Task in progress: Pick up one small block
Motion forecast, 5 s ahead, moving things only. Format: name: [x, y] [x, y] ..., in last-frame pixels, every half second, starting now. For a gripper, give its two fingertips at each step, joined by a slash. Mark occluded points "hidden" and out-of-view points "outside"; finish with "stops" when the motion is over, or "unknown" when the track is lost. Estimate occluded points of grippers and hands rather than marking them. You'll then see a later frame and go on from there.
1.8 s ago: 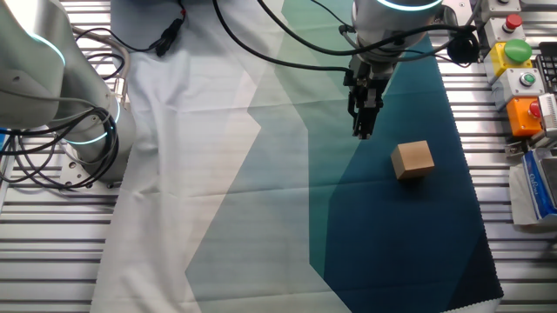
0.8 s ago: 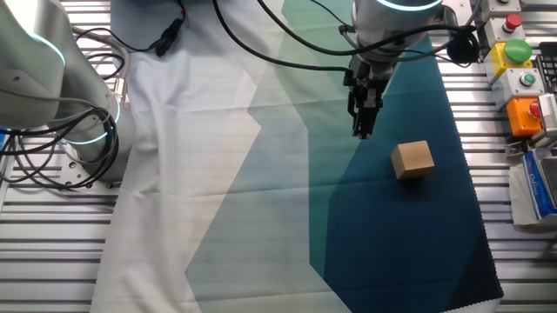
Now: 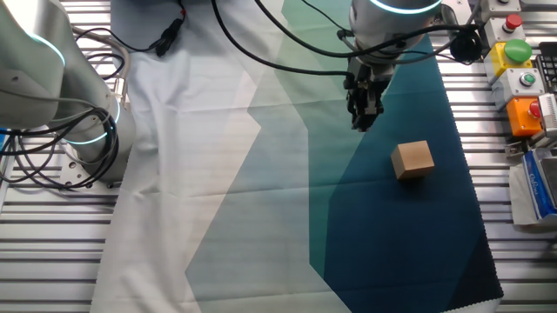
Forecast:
black robot gripper: [359, 130]/[358, 117] [359, 123]/[356, 102] [359, 117]/[355, 90] [360, 117]/[355, 90] [360, 117]/[355, 90] [361, 118]/[356, 93] [365, 121]/[360, 97] [379, 125]/[375, 104] [391, 139]/[385, 118] [403, 154]/[396, 133] [416, 152]/[408, 131]

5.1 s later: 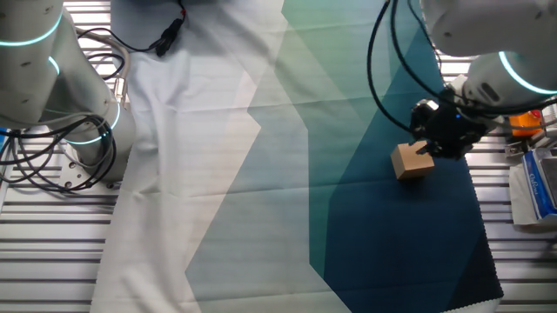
black robot gripper: [419, 152]/[411, 130] [426, 153]/[413, 124] [432, 155]/[414, 118] [435, 156]/[413, 113] [430, 156]/[410, 118] [430, 156]/[409, 118] [431, 157]/[409, 116] [429, 157]/[408, 118] [432, 158]/[409, 116] [431, 160]/[407, 116] [426, 163]/[403, 121]

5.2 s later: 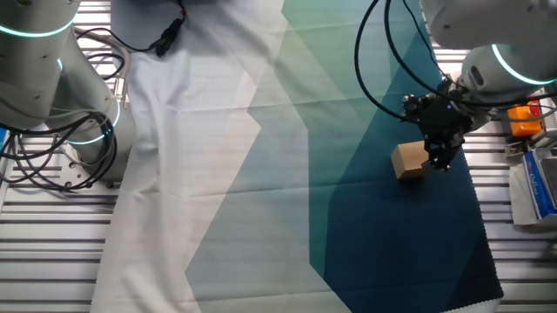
small wooden block: [413, 160] [413, 160] [413, 160] [413, 160] [413, 160] [412, 160] [412, 161] [412, 160] [412, 156] [411, 146] [411, 143]
black robot gripper: [424, 164]/[401, 123] [420, 165]/[401, 125] [419, 170]/[398, 131] [420, 173]/[399, 135] [422, 175]/[402, 138] [421, 175]/[404, 141] [418, 173]/[406, 145] [417, 172]/[407, 146] [417, 168]/[407, 142] [418, 159]/[407, 133] [418, 155]/[407, 130]

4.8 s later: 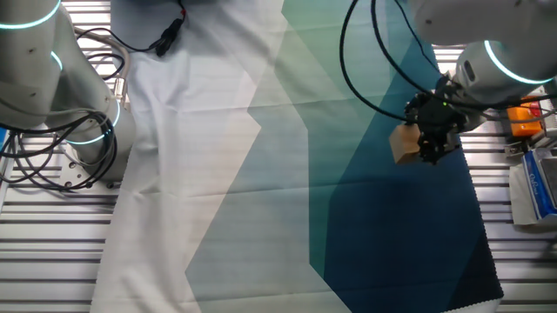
small wooden block: [410, 143] [412, 143] [412, 144] [410, 144] [397, 135] [375, 123] [364, 120] [365, 121] [364, 120] [361, 118] [339, 110]
black robot gripper: [418, 155]/[406, 130] [419, 156]/[408, 130] [420, 156]/[408, 130] [421, 156]/[406, 130] [407, 147]/[393, 122] [381, 135]/[371, 110] [368, 132]/[360, 107] [370, 133]/[361, 108] [371, 132]/[361, 107] [367, 130]/[358, 105] [343, 123]/[337, 98]

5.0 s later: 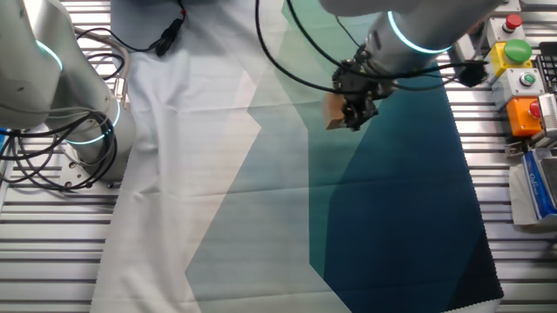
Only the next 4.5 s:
small wooden block: [339, 110] [333, 104] stops
black robot gripper: [343, 123]/[337, 98] [337, 117]/[332, 92] stops

